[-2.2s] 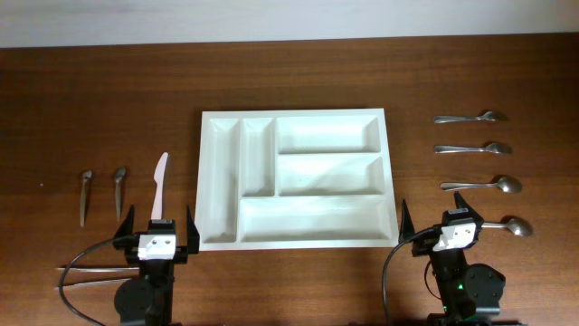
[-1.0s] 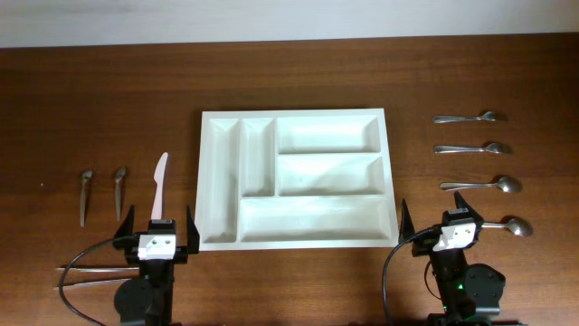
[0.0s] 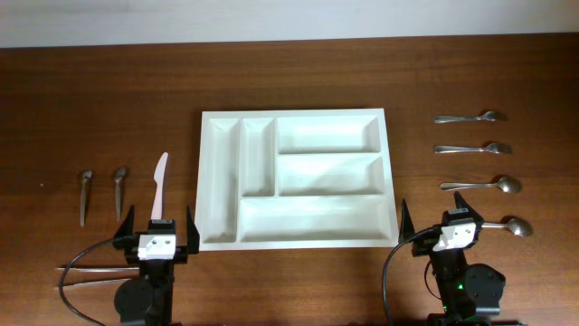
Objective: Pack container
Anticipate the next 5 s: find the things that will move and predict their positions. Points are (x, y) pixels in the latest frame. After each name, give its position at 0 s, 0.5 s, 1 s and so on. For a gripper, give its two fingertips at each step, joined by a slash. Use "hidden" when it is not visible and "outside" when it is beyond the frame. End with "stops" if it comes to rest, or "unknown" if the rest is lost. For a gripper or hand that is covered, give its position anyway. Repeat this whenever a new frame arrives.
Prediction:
robot's right gripper: (405, 201)/(453, 194) (405, 201)/(453, 194) (408, 196)/(457, 190) (447, 182)/(504, 188) (433, 145)/(486, 149) (513, 182)/(527, 231) (499, 193)/(509, 234) (496, 190)/(504, 229) (486, 204)/(495, 244) (480, 207)/(489, 246) (480, 208)/(489, 245)

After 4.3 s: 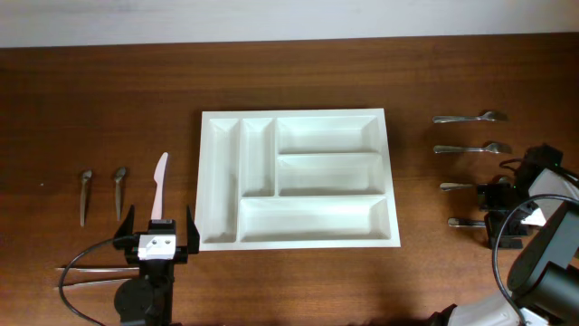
large metal spoon: (492, 225) (492, 225) (492, 225) (493, 225) (491, 200) (463, 162) (407, 163) (360, 166) (345, 177) (326, 184) (326, 184)
robot's right gripper: (480, 208)/(489, 247) (480, 207)/(489, 247) (482, 214)/(487, 237) (485, 226)/(485, 227) (502, 198)/(502, 198) (425, 144)/(425, 145) (373, 151)/(373, 151) (344, 171)/(344, 171) (336, 169)/(338, 174) (334, 151)/(341, 172) (427, 138)/(437, 177)

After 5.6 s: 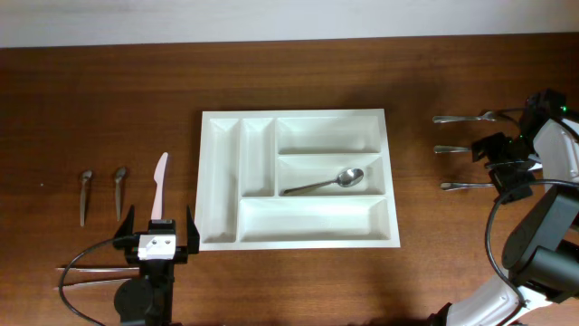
large metal spoon: (482, 186) (482, 186) (482, 186) (482, 186) (486, 169) (470, 143) (382, 138) (345, 168) (333, 174) stops
robot's right gripper: (476, 162)/(496, 199) (480, 165)/(501, 200) (481, 171)/(500, 206) (478, 167)/(494, 202) (483, 187)/(483, 187) (467, 132)/(467, 132) (369, 135)/(370, 136) (347, 173)/(348, 175) (338, 138)/(350, 164) (449, 89)/(463, 129) (494, 111)/(509, 150)

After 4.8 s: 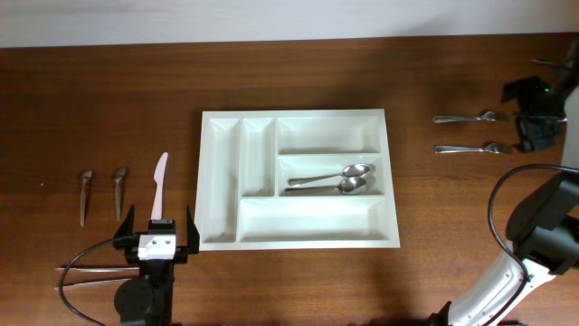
metal fork: (474, 149) (474, 149) (474, 149) (474, 149) (474, 149) (475, 156) (478, 159) (420, 125) (373, 123) (334, 141) (326, 145)
robot's right gripper: (503, 103)/(515, 144) (478, 128)/(495, 164) (473, 138)/(491, 172) (470, 139)/(487, 172) (469, 142)/(487, 175) (476, 155)/(480, 162) (479, 158)/(479, 158) (431, 110)/(431, 110) (346, 118)/(348, 121) (347, 96)/(358, 122) (458, 78)/(470, 116)

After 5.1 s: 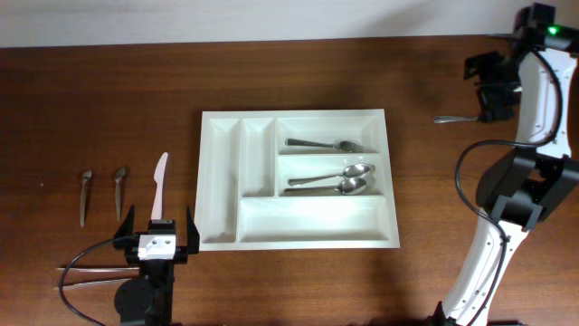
robot's right gripper: (466, 81)/(478, 119) (464, 98)/(479, 133) (464, 107)/(480, 140) (467, 112)/(484, 144) (469, 113)/(487, 145) (470, 119)/(488, 151) (474, 128)/(494, 158) (466, 110)/(482, 143) (481, 82)/(486, 98) (481, 79)/(481, 79) (466, 96)/(466, 96)

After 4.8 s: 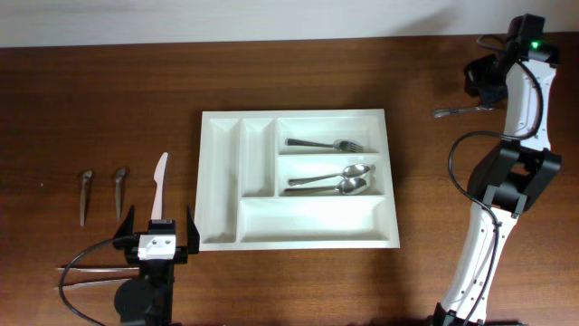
metal fork: (470, 109) (470, 109) (470, 109) (470, 109) (472, 115) (481, 131) (495, 148) stops
robot's right gripper: (465, 90)/(465, 90) (465, 100)/(466, 100) (465, 101)/(465, 102) (464, 103)/(464, 104) (463, 108)/(463, 109) (479, 130)/(479, 130) (499, 141)/(500, 143) (517, 85)/(540, 119) (492, 116)/(521, 147) (488, 131)/(517, 160) (494, 125)/(523, 153)

